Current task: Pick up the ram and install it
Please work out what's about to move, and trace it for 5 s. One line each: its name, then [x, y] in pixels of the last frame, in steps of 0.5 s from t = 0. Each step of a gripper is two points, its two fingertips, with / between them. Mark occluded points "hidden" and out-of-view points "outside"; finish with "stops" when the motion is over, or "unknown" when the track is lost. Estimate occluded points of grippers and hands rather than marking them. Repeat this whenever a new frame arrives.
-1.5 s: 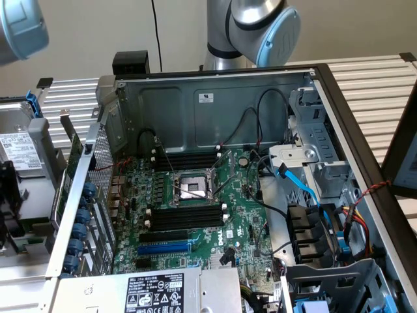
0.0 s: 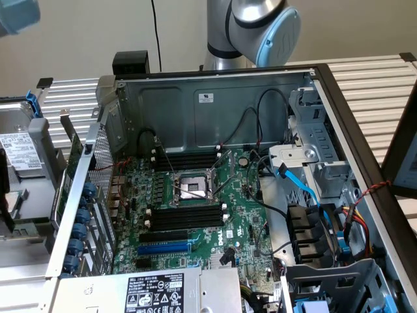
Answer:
green RAM stick: [0, 231] [0, 220] [0, 210] [0, 199] [0, 188] [0, 176] [0, 163] [0, 147] [0, 130] [7, 126] [18, 122]
black two-finger gripper: [10, 230]/[10, 226] outside outside outside outside outside [0, 161]/[0, 157] [0, 145]/[1, 141] [2, 128]/[3, 125] [15, 125]/[16, 121] [30, 122]/[31, 118]

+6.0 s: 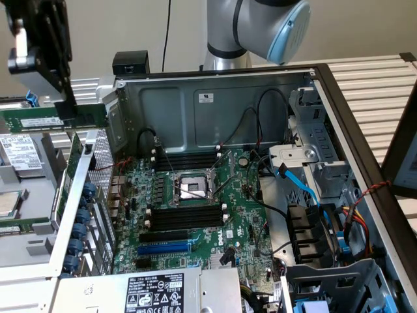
green RAM stick: [55, 118] [70, 117] [90, 115] [107, 114] [124, 112] [139, 109] [154, 106] [164, 103] [170, 101] [177, 98] [179, 102]
black two-finger gripper: [68, 119]/[69, 115] [83, 117]/[84, 114] [103, 116]/[104, 112] [121, 115]/[122, 111] [138, 113]/[138, 109] [153, 110]/[153, 106] [168, 107]/[168, 103] [178, 105]/[178, 101] [184, 103]/[184, 99] [190, 100]/[190, 96] [192, 104]/[192, 100]

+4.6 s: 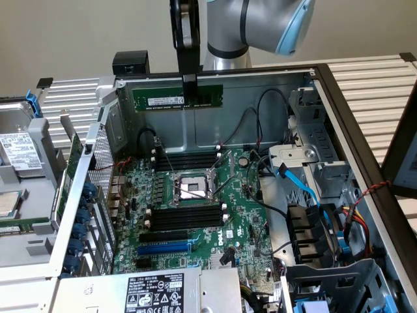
green RAM stick: [178, 98] [179, 103] [180, 109] [181, 115] [182, 119] [182, 119] [183, 123] [183, 128] [182, 135] [182, 142] [182, 144]
black two-finger gripper: [191, 100]/[191, 96] [192, 105]/[192, 101] [193, 111]/[193, 107] [194, 116]/[194, 112] [194, 121]/[194, 117] [194, 121]/[194, 117] [194, 124]/[194, 120] [194, 129]/[194, 125] [193, 136]/[193, 132] [193, 143]/[193, 139] [193, 145]/[193, 141]

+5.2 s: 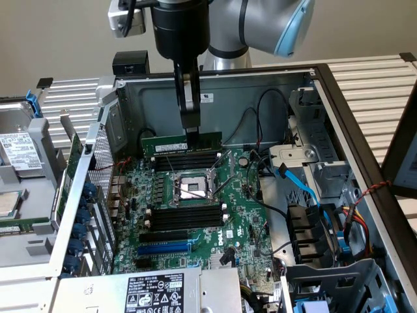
green RAM stick: [182, 145] [182, 148] [183, 152] [183, 162] [184, 171] [184, 174] [185, 178] [185, 182] [185, 186] [185, 190] [186, 194]
black two-finger gripper: [193, 145]/[193, 142] [193, 149]/[193, 145] [194, 152]/[194, 148] [194, 163]/[194, 159] [194, 171]/[194, 168] [194, 175]/[194, 171] [194, 179]/[194, 175] [195, 183]/[195, 179] [195, 187]/[195, 183] [195, 191]/[195, 187] [195, 195]/[195, 191]

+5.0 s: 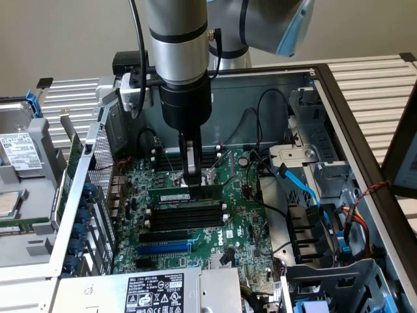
green RAM stick: [186, 194] [186, 196] [186, 199] [186, 202] [186, 203] [186, 205] [186, 206] stops
black two-finger gripper: [195, 195]/[195, 191] [195, 197]/[195, 193] [195, 199]/[195, 195] [195, 202]/[195, 198] [195, 204]/[195, 200] [195, 206]/[195, 202] [195, 207]/[195, 203] [195, 208]/[195, 204] stops

